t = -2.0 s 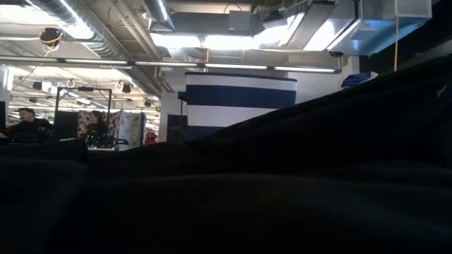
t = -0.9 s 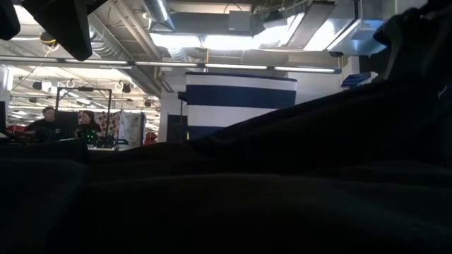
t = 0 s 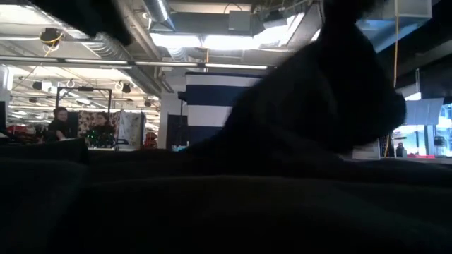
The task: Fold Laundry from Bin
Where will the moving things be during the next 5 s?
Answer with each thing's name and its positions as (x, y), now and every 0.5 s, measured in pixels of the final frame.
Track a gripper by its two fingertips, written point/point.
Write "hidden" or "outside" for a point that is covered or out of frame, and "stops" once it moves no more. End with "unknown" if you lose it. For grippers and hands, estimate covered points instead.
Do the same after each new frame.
black T-shirt: (247, 176) (261, 145) (261, 145) (261, 143) (261, 143) (253, 136) (247, 130) (242, 126) (237, 121) (229, 116) (222, 113)
robot's left gripper: (136, 40)/(108, 32) outside outside outside outside outside outside outside outside outside outside
robot's right gripper: (307, 50)/(307, 50) outside outside outside outside outside outside (378, 70)/(353, 62) (357, 131)/(335, 107) (301, 148)/(287, 121) (268, 119)/(269, 107)

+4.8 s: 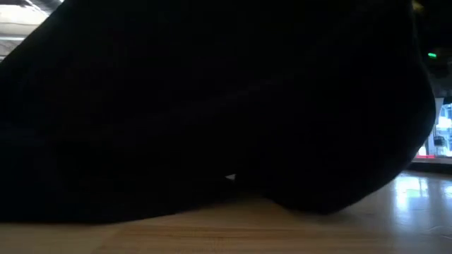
black T-shirt: (222, 113) (222, 113) (221, 123) (220, 134) (219, 145) (222, 147) (227, 151) (227, 152) (222, 152) (212, 151) (202, 149)
robot's right gripper: (278, 127)/(276, 104) (278, 87)/(278, 86) outside outside outside outside outside outside outside outside outside

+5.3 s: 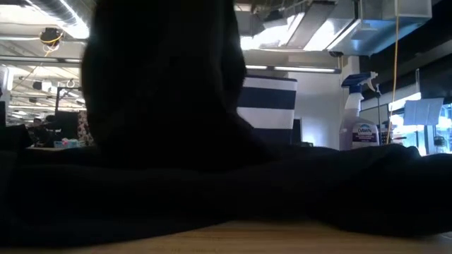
black T-shirt: (196, 148) (195, 147) (194, 147) (194, 147) (194, 147) (194, 147) (204, 142) (191, 116) (200, 95) (217, 78) (230, 62)
robot's right gripper: outside outside/(265, 9) (239, 39)/(236, 62) (214, 57)/(218, 76) (218, 81)/(224, 93) (214, 75)/(219, 88) (224, 75)/(224, 76) outside outside outside outside

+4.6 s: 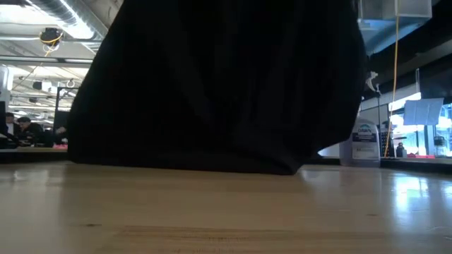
black T-shirt: (220, 74) (232, 59) (234, 59) (215, 66) (199, 67) (212, 69) (223, 72) (225, 76) (215, 77) (214, 76) (209, 77)

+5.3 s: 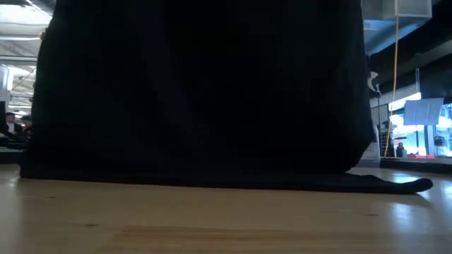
black T-shirt: (206, 78) (214, 78) (221, 79) (224, 79) (226, 79) (227, 78) (228, 67) (206, 41) (194, 50) (187, 54) (220, 61)

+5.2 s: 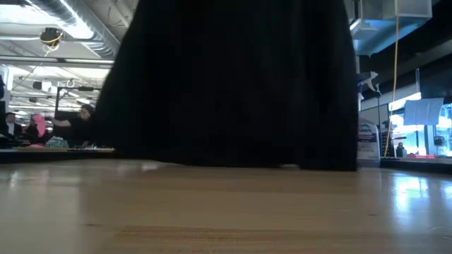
black T-shirt: (233, 64) (237, 64) (238, 64) (231, 63) (222, 62) (214, 61) (199, 64) (182, 74) (196, 83) (202, 88) (198, 88)

